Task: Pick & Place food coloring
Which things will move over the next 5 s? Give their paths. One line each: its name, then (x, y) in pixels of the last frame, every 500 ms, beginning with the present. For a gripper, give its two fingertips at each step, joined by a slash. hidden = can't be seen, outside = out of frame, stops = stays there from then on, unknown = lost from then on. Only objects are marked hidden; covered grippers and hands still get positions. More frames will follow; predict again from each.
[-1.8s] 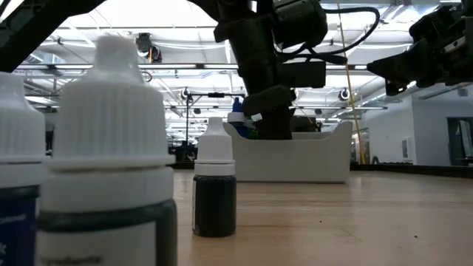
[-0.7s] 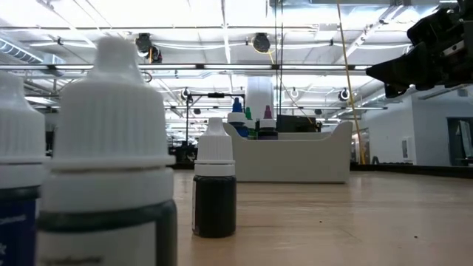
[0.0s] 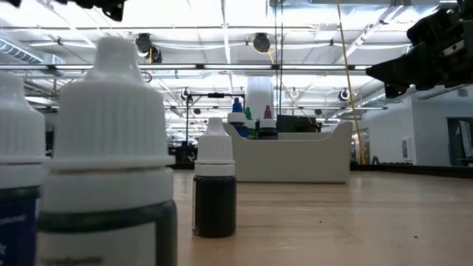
robot's left gripper: outside (132, 31)/(132, 31) (114, 39)/(113, 39) (120, 55)/(120, 55) (120, 67)/(119, 67) (121, 61)/(119, 59) (123, 61)/(123, 61) (124, 63)/(122, 61) (124, 64)/(122, 62) (124, 65)/(122, 63) (125, 68)/(123, 66)
robot's right gripper: (369, 74)/(369, 74) (369, 74)/(369, 74) (369, 74)/(369, 74) (367, 80)/(367, 80) (358, 75)/(358, 75) (321, 51)/(321, 51) (246, 38)/(246, 38) (191, 32)/(191, 32) (186, 15)/(185, 15) (197, 69)/(177, 76) (225, 102)/(189, 102)

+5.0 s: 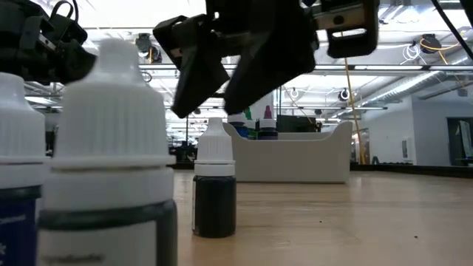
orange food coloring bottle: hidden hidden hidden hidden (211, 117) (256, 23) (282, 8) (287, 21) (304, 43) (324, 83) hidden
robot's right gripper: (225, 102)/(189, 102) (236, 145)/(201, 141) (234, 152)/(201, 147) (218, 154)/(201, 151) (212, 112)/(200, 111) (256, 19)/(250, 21) (278, 1)/(273, 5) (285, 19)/(283, 23) (300, 43)/(299, 45) (319, 80)/(319, 82) (305, 105)/(306, 107)

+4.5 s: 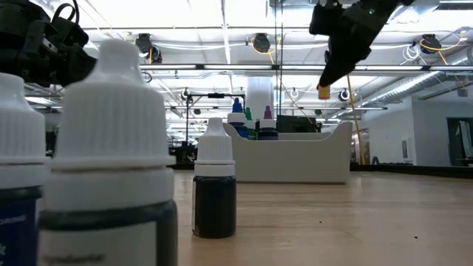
white plastic caddy: (287, 152) (287, 152) (287, 152) (287, 152) (295, 153) stops
blue-tipped bottle: (237, 137) (237, 137) (237, 137) (237, 137) (252, 138) (253, 138) (255, 138) stops
purple-tipped bottle: (268, 142) (268, 142) (268, 142) (268, 142) (281, 143) stops
green-tipped bottle: (248, 141) (248, 141) (248, 141) (248, 141) (263, 142) stops
robot's right gripper: (319, 80)/(319, 82) (305, 105)/(306, 107) (303, 134)/(303, 134) (305, 139)/(306, 139) (309, 148)/(309, 148) (309, 146)/(310, 146) (312, 144)/(312, 145) (312, 144)/(312, 145) (313, 127)/(313, 128) (303, 80)/(302, 80) (311, 93)/(311, 93)

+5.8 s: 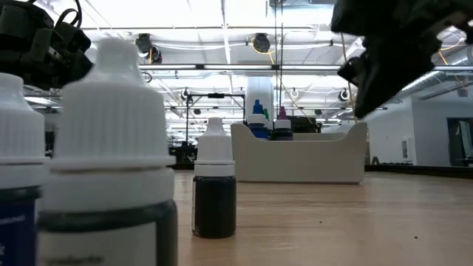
robot's right gripper: (351, 109)/(351, 109) (350, 131)/(350, 131) (354, 143)/(354, 143) (334, 80)/(334, 80) (322, 112)/(322, 112) (319, 129)/(319, 129) (319, 129)/(319, 129) (316, 87)/(316, 87) (339, 3)/(339, 3) (371, 17)/(371, 17) (376, 41)/(376, 41)

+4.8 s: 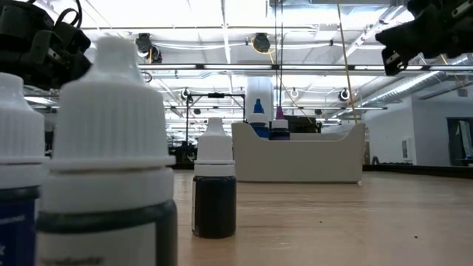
white-capped dark food coloring bottle: (214, 178) (214, 178) (214, 178) (214, 178) (214, 178) (214, 178) (214, 178) (214, 178) (214, 178) (214, 178) (223, 141)
robot's left gripper: (127, 82)/(126, 80) (124, 75)/(122, 73) (129, 19)/(127, 16) outside outside (252, 41)/(227, 29) (279, 94)/(186, 74) (266, 153)/(171, 140) (237, 188)/(169, 180) (241, 190)/(176, 183) (230, 188)/(204, 186)
robot's right gripper: (377, 30)/(377, 30) (374, 54)/(374, 54) (373, 55)/(373, 55) (375, 55)/(375, 55) (377, 53)/(377, 53) (377, 54)/(377, 54) (377, 58)/(377, 58) stops

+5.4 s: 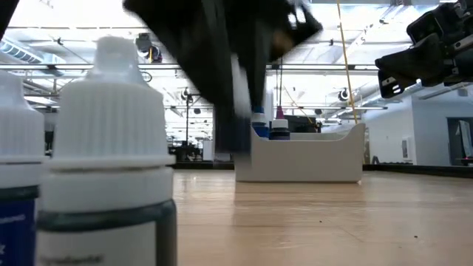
white-capped dark food coloring bottle: (232, 103) hidden hidden (154, 54) (169, 54) (234, 27) (300, 47) (316, 83) (327, 108) hidden hidden
robot's left gripper: (244, 132)/(221, 129) outside outside (158, 49)/(154, 45) (176, 57)/(176, 52) (235, 30)/(236, 25) (303, 46)/(304, 43) (321, 85)/(322, 83) (331, 109)/(332, 108) (337, 129)/(337, 129) (334, 137)/(334, 138)
robot's right gripper: (377, 60)/(377, 60) (377, 61)/(377, 61) (377, 61)/(377, 61) (377, 60)/(377, 60) (377, 59)/(377, 59) (376, 48)/(376, 48) (377, 28)/(377, 28) (378, 22)/(378, 22) stops

